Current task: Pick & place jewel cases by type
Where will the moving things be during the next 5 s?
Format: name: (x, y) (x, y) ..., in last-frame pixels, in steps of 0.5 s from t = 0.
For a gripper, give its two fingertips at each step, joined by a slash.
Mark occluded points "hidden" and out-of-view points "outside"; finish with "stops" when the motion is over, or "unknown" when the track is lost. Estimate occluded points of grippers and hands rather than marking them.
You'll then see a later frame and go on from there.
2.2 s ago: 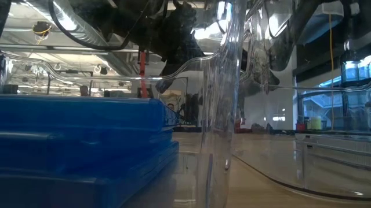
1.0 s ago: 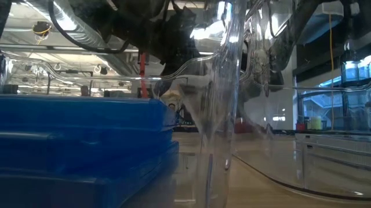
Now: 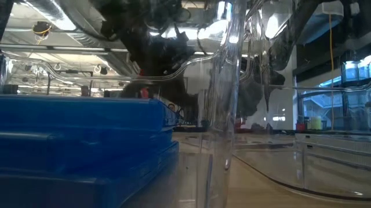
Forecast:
clear jewel case: (233, 140) (233, 140) (233, 140) (233, 140) (237, 142) (242, 143) stops
robot's left gripper: (191, 101)/(188, 104) (188, 99)/(185, 101) (188, 97)/(178, 104) (184, 100)/(163, 113) (186, 124)/(166, 140) (198, 123)/(179, 142) (207, 117)/(191, 136) (204, 119)/(193, 131) (202, 125)/(191, 136) stops
robot's right gripper: (220, 124)/(219, 126) (235, 123)/(236, 125) (252, 127)/(252, 129) (262, 130)/(263, 132) (252, 133)/(253, 135) (237, 127)/(238, 130) (244, 144)/(245, 148) (218, 122)/(219, 125) (237, 106)/(237, 107) (250, 109)/(247, 109) (280, 135)/(270, 130)

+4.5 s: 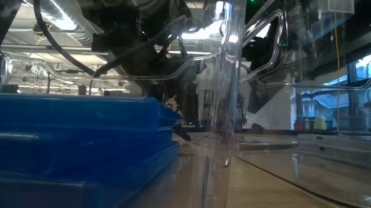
clear jewel case: (245, 143) (245, 143) (245, 143) (245, 143) (245, 143) (245, 143) (244, 143) (237, 136) (226, 125) (216, 114) (213, 112)
robot's left gripper: (201, 125)/(191, 136) (201, 127)/(191, 138) (207, 124)/(197, 135) (201, 134)/(189, 144) (202, 133)/(190, 144) (206, 128)/(189, 146) (207, 125)/(192, 142) (206, 124)/(196, 137) (219, 103)/(213, 113) (211, 111)/(209, 114) (207, 110)/(207, 110)
robot's right gripper: (250, 109)/(247, 109) (280, 135)/(270, 130) (276, 145)/(258, 140) (270, 147)/(255, 143) (270, 148)/(255, 143) (270, 147)/(254, 143) (266, 146)/(252, 142) (265, 146)/(251, 142) (243, 136)/(233, 134) (248, 138)/(237, 135) (253, 130)/(246, 134)

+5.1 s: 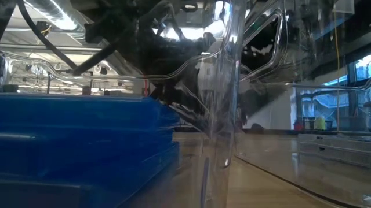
clear jewel case: (212, 112) (211, 110) (211, 106) (211, 106) (212, 105) (212, 105) (211, 104) (210, 104) (210, 103) (209, 99) (212, 91)
clear plastic bin with blue cases: (115, 113) (111, 112) (111, 112) (111, 112) (111, 112) (111, 112) (108, 111) (103, 110) (99, 109) (96, 109) (93, 109)
robot's left gripper: (208, 111)/(208, 111) (210, 111)/(210, 111) (219, 101)/(219, 101) (221, 97)/(221, 98) (221, 95)/(220, 97) (221, 94)/(219, 96) (221, 92)/(215, 99) (217, 91)/(206, 105) (207, 95)/(195, 110) (185, 106)/(171, 120) (174, 77)/(164, 87)
robot's right gripper: (247, 119)/(240, 124) (229, 86)/(224, 102) (224, 89)/(217, 108) (225, 89)/(218, 105) (226, 90)/(222, 98) (228, 87)/(225, 92) (231, 82)/(229, 86) (230, 83)/(229, 86) (230, 83)/(228, 86) (228, 86)/(226, 89) (214, 70)/(212, 73)

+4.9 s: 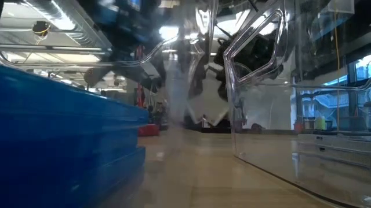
clear jewel case: (209, 95) (223, 76) (238, 57) (252, 44) (267, 37) (271, 33) (259, 35) (260, 39) (259, 40) (256, 38) (255, 37)
robot's left gripper: (179, 80)/(168, 92) (156, 71)/(149, 77) (153, 78)/(152, 83) (171, 69)/(167, 68) (192, 32)/(190, 23) (195, 17)/(193, 7) (218, 1)/outside outside outside (213, 11)/outside (215, 5)/(214, 0)
robot's right gripper: (217, 76)/(216, 79) (214, 54)/(214, 56) (235, 27)/(237, 30) (258, 4)/(260, 8) outside outside outside outside/(260, 2) (252, 2)/(251, 6) outside/(247, 3) outside/(247, 3)

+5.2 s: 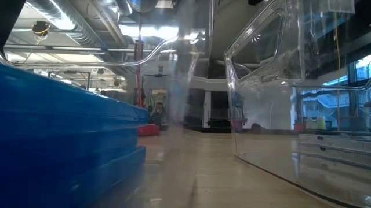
clear jewel case: (255, 36) (256, 28) (262, 15) (271, 7) (263, 4) (252, 3) (252, 3) (252, 3) (252, 3) (247, 4) (244, 6)
robot's left gripper: (214, 4)/(214, 2) (215, 4)/(215, 1) outside outside outside outside outside outside outside outside outside
robot's right gripper: outside/(247, 3) outside outside (286, 12)/(284, 18) outside/(295, 5) outside outside/(256, 7) outside outside outside outside

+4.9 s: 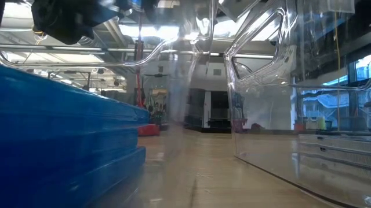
clear jewel case: (243, 6) (246, 7) (272, 5) (319, 12) (339, 23) (345, 41) (351, 60) (356, 78) (359, 82) (361, 87) (361, 93)
robot's left gripper: outside outside outside outside outside (174, 5)/outside (173, 10)/(172, 3) stops

